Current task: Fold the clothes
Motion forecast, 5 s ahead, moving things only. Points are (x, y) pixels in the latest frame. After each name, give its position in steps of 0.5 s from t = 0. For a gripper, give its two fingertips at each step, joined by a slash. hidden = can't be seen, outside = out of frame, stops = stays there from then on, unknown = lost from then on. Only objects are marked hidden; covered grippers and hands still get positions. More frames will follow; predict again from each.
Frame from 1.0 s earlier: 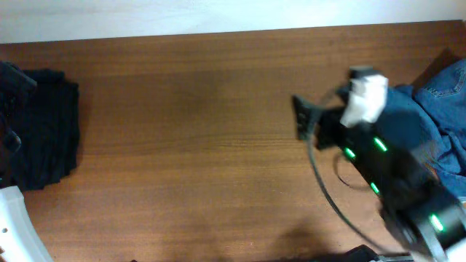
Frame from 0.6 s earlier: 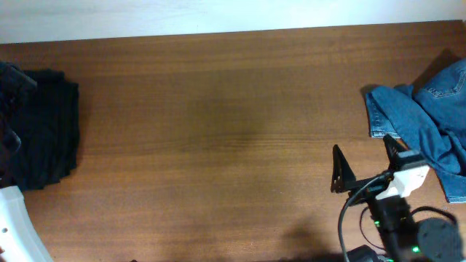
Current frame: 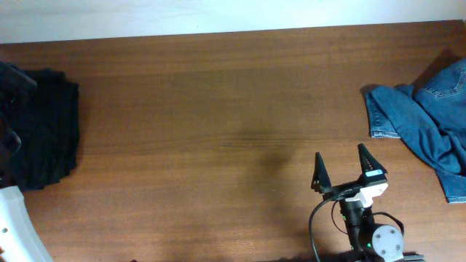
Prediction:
robot's left gripper: outside/(10, 69) outside/(10, 69) outside/(10, 69) outside/(10, 69) outside/(17, 74) (72, 198)/(98, 167) (103, 231)/(126, 201) (107, 207)/(128, 183) (112, 203)/(137, 183) (117, 201)/(147, 187) (125, 179)/(160, 174)
robot's right gripper: (320, 153)/(360, 145) (311, 162)/(348, 155) stops

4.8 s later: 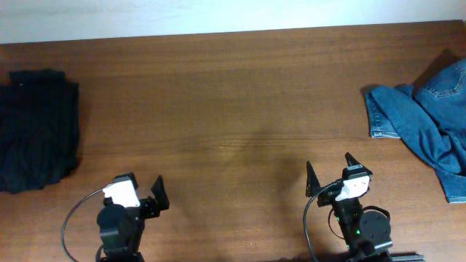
robot's left gripper: (126, 185)/(159, 178) (119, 174)/(155, 169) stops
robot's right gripper: (310, 163)/(347, 155) (310, 163)/(347, 155) (310, 163)/(347, 155) (310, 163)/(347, 155) (310, 163)/(347, 155) (310, 163)/(347, 155) (310, 163)/(347, 155) (319, 159)/(357, 154) stops

